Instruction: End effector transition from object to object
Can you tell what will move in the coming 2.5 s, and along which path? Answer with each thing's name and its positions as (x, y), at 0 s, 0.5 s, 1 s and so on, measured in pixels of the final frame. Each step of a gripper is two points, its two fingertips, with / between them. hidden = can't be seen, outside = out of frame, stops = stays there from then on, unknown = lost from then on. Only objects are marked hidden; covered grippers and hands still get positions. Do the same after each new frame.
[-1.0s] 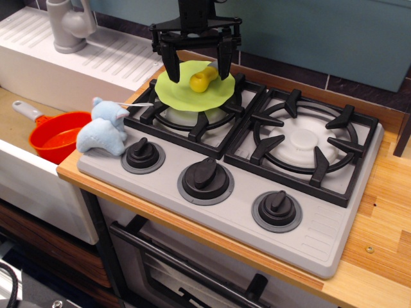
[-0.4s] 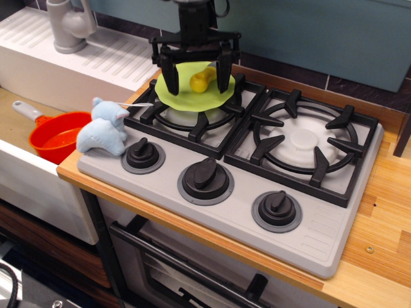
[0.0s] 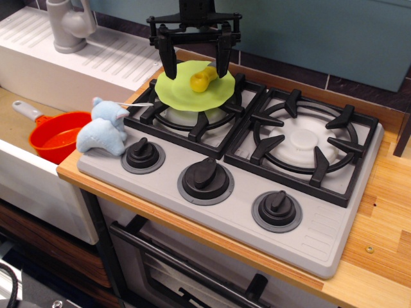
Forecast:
black robot gripper: (172, 79)/(222, 78) (135, 68)/(186, 69) (111, 71)/(161, 73) (78, 76)/(130, 80) (66, 85)/(118, 90) (73, 120)/(122, 124)

